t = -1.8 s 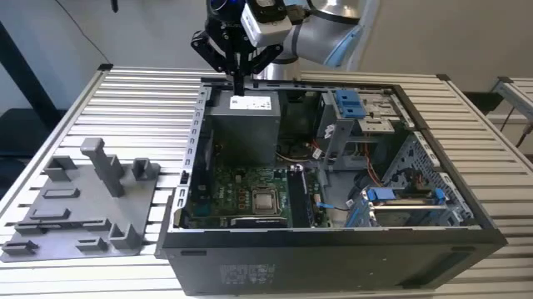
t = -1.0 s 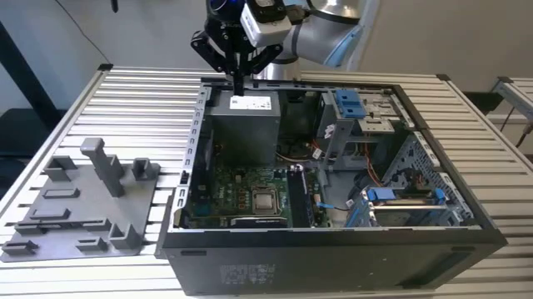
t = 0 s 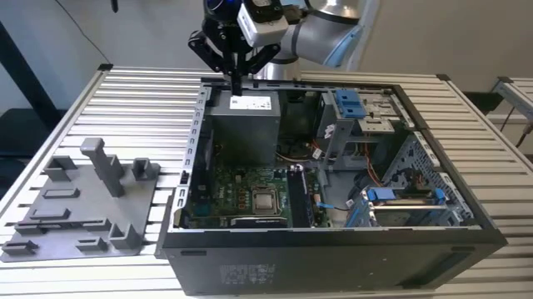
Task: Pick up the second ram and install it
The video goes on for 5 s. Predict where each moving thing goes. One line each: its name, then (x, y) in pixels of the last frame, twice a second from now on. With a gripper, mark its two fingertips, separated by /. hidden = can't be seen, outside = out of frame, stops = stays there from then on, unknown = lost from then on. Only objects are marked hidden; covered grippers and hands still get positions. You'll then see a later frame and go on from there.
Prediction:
gripper: (237, 92)/(237, 92) (232, 92)/(231, 92) (224, 92)/(224, 92) (217, 92)/(217, 92) (209, 92)/(208, 92) (198, 92)/(198, 92) (189, 92)/(188, 92) (181, 92)/(181, 92) (174, 92)/(174, 92) (168, 92)/(168, 92) (160, 92)/(160, 92)

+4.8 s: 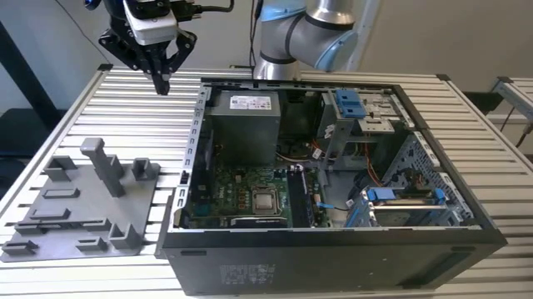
gripper: (163, 92)/(163, 92) (156, 92)/(155, 92) (149, 92)/(149, 92) (141, 92)/(141, 92) (134, 92)/(133, 92) (122, 92)/(122, 92) (107, 92)/(107, 92) (93, 92)/(93, 92) (78, 92)/(78, 92) (63, 92)/(62, 92) (49, 92)/(48, 92)

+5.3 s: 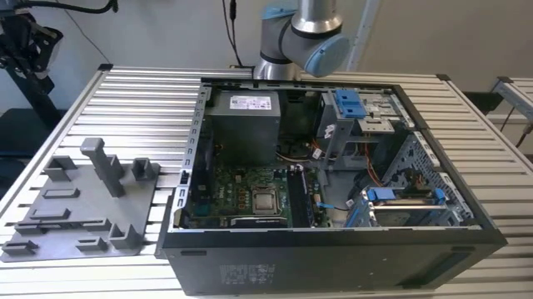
gripper: (44, 92)/(43, 92) (43, 93)/(43, 93) (42, 93)/(42, 93) (42, 93)/(41, 93) (37, 100)/(37, 100) (30, 110)/(30, 110) (23, 122)/(22, 122) (16, 133)/(15, 133) (9, 144)/(8, 144) (5, 150)/(5, 150) (5, 150)/(4, 150)

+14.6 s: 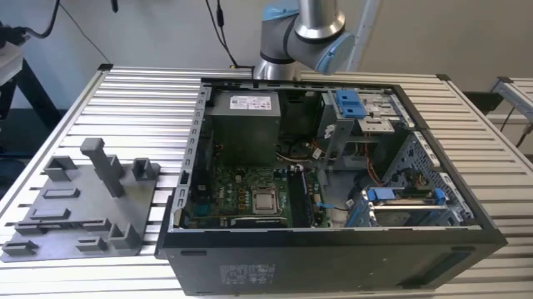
gripper: outside outside outside outside outside outside outside outside (3, 162)/(3, 162) stops

